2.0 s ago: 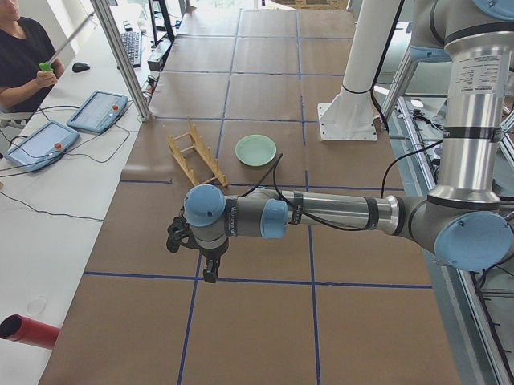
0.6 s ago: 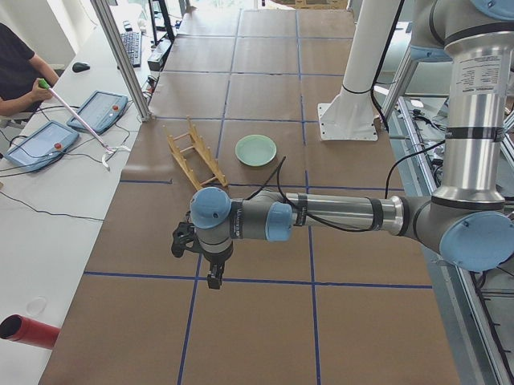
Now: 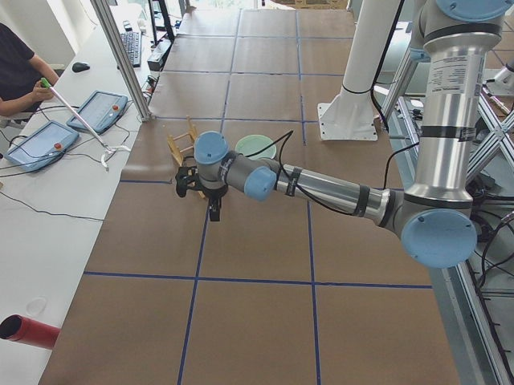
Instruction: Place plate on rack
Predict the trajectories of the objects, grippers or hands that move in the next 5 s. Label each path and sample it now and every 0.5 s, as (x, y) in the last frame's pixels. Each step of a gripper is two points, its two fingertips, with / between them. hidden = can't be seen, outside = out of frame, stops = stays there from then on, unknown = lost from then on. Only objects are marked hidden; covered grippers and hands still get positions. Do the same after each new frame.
light green plate: (255, 150) (255, 150) (255, 150) (255, 150) (255, 150) (242, 135) (224, 118) (198, 99) (177, 97) (168, 105) (169, 109)
robot gripper: (214, 221)/(215, 217) (229, 163)/(231, 160) (237, 151)/(238, 147) (243, 147)/(244, 143) (250, 143)/(250, 138) (237, 121)/(238, 117) (222, 101)/(224, 97) (202, 85)/(204, 82) (186, 85)/(188, 83) (178, 95)/(180, 93) (179, 101)/(181, 99)

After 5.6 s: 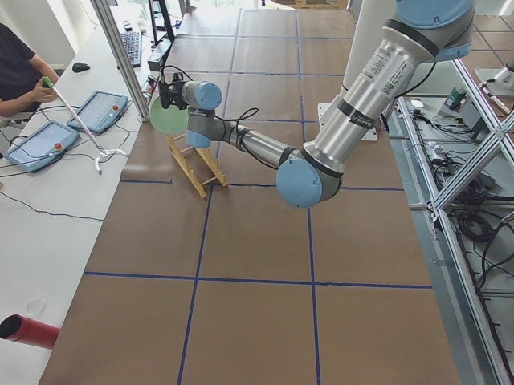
light green plate: (170, 115) (174, 120) (178, 126) stops
robot gripper: (180, 107)/(182, 105) (184, 113)/(186, 111) (187, 120)/(190, 117) (187, 122)/(190, 118) (182, 129)/(186, 125) (190, 177)/(193, 173) (202, 242)/(205, 237) (200, 270)/(203, 265) (192, 285)/(194, 279) (198, 287)/(201, 282) (205, 290)/(207, 284)

